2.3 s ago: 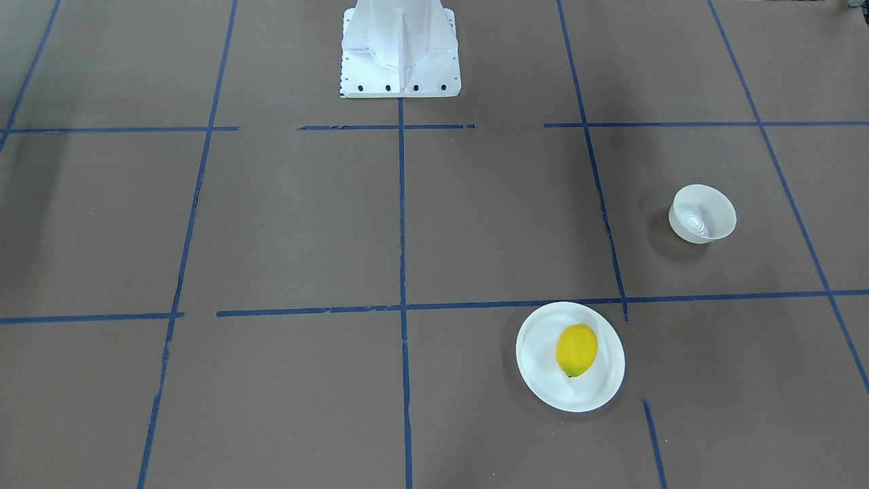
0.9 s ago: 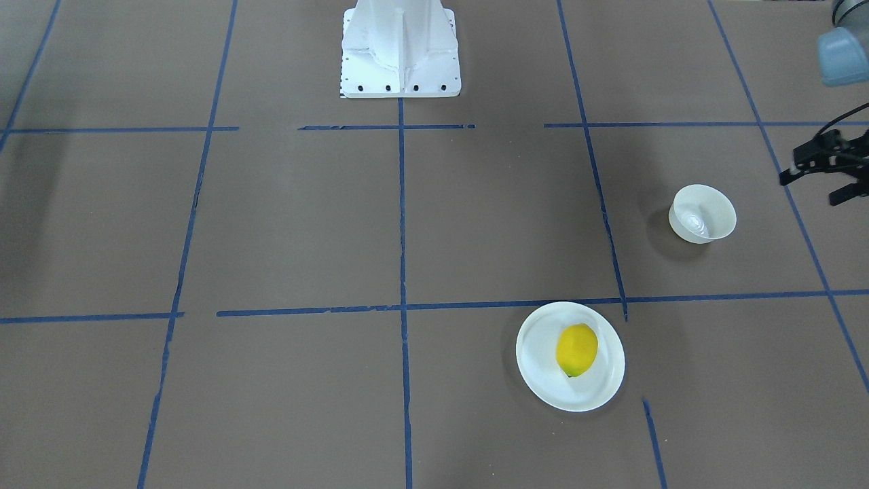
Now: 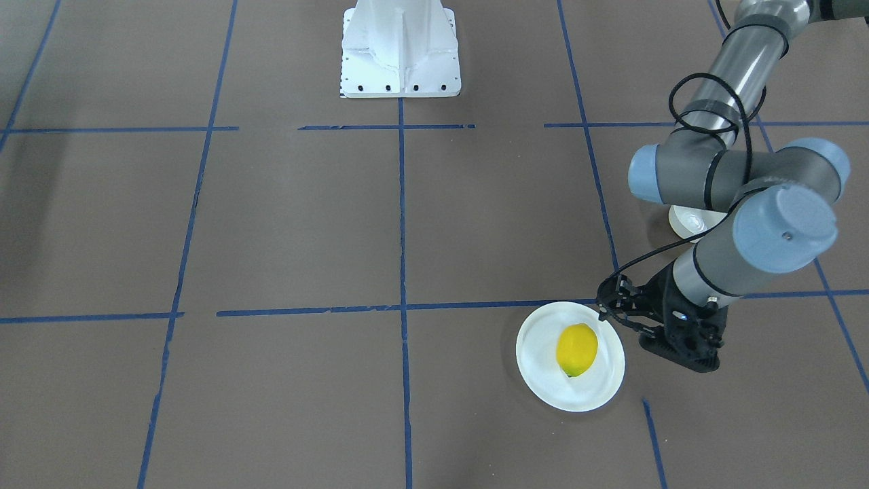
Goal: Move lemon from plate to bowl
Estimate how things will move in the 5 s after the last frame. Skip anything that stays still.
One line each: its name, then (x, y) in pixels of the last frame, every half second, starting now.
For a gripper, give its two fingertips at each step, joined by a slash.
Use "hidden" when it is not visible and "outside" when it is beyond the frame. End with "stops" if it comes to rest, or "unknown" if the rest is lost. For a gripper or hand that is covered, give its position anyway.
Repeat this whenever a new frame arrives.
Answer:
yellow lemon: (577, 349) (577, 349) (577, 349) (576, 351) (580, 355) (586, 360) (618, 326) (667, 268) (716, 210) stops
robot's left gripper: (657, 339)/(605, 316) (621, 371)/(569, 351) (605, 365)/(555, 345) (599, 358)/(551, 339) (599, 357)/(552, 339) (594, 359)/(560, 348) (640, 319)/(606, 306) (697, 239)/(667, 227) (725, 211)/(695, 202) (727, 209)/(697, 200) (735, 209)/(694, 197)

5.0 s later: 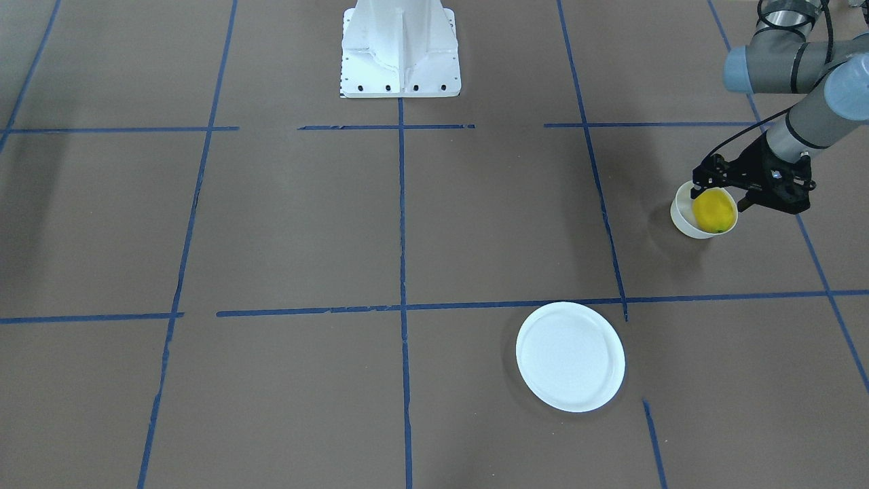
robot's left gripper: (734, 209)/(694, 198) (755, 190)/(711, 174) outside/(845, 140) outside outside outside outside outside outside outside outside

